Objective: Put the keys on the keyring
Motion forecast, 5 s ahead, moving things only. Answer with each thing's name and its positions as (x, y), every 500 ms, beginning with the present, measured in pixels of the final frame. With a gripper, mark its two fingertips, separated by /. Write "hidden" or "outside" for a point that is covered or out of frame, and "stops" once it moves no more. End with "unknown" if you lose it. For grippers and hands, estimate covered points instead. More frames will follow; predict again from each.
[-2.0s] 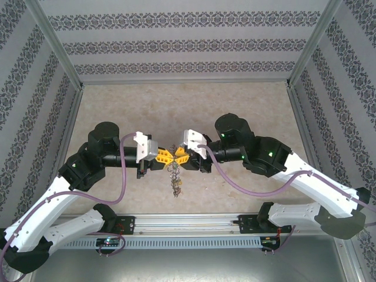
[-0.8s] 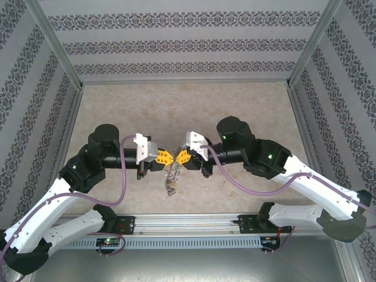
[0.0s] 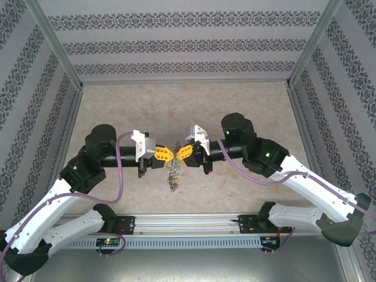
large metal keyring disc with tagged keys: (174, 164) (169, 166) (166, 165) (176, 167) (174, 166) (186, 159) (200, 153) (199, 157) (185, 171) stops
key with green tag: (177, 161) (175, 161) (173, 162) (179, 163) (178, 165) (191, 159) (204, 152) (203, 153) (191, 167) (191, 172) (191, 172)
robot's left gripper: (174, 157)/(174, 157) (174, 155)/(174, 156) (175, 155)/(175, 156) (175, 156)/(175, 156) (174, 157)/(174, 157) (183, 153)/(183, 153) (204, 144)/(204, 144) (200, 145)/(200, 145) (189, 156)/(189, 156) (188, 145)/(194, 152) (148, 128)/(168, 137)
robot's right gripper: (177, 158)/(177, 157) (175, 157)/(175, 157) (174, 158)/(174, 157) (176, 157)/(176, 150) (182, 168)/(182, 156) (194, 163)/(202, 145) (213, 146)/(231, 131) (222, 139)/(244, 126) (215, 138)/(236, 126) (219, 138)/(241, 125) (232, 139)/(255, 134)

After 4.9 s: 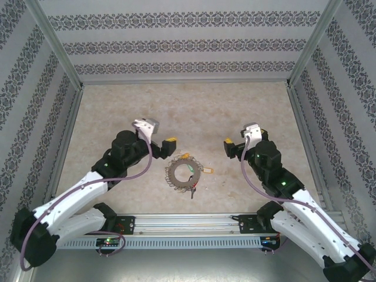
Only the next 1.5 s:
robot's left gripper: (158, 128)/(176, 139) (114, 134)/(136, 135) (109, 135)/(129, 135) (109, 131)/(129, 131)
robot's right gripper: (229, 138)/(252, 131) (244, 143)/(265, 142) (238, 134)/(257, 131) (242, 128)/(261, 128)

